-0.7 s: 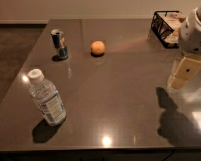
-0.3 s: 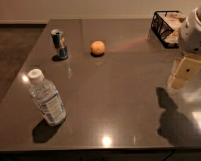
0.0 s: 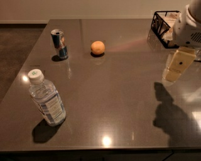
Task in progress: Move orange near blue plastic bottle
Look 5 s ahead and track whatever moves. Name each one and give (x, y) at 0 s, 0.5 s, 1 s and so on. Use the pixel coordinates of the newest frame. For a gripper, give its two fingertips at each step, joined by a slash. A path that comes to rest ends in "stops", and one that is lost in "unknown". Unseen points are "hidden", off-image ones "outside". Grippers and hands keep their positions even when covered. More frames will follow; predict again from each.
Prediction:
orange: (98, 48) (98, 48) (98, 48) (98, 48) (98, 48) (98, 48) (98, 48) (98, 48) (100, 47) (102, 46) (104, 44)
robot gripper: (167, 83)/(165, 73) (155, 65)/(154, 56) (140, 57)/(141, 49) (124, 54)/(125, 46) (108, 52)/(110, 43) (100, 53)/(103, 44) (95, 54)/(98, 44) (94, 54)/(96, 46) (95, 53)/(97, 45) (98, 51)/(100, 44) (100, 50)/(101, 42)

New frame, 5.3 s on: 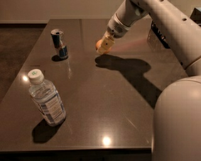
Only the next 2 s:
orange: (104, 47) (102, 54) (97, 64) (89, 76) (82, 88)
robot gripper: (99, 53)/(101, 44) (99, 62)/(99, 50) (95, 73)/(93, 59) (88, 86)/(85, 70) (82, 99)/(77, 80)

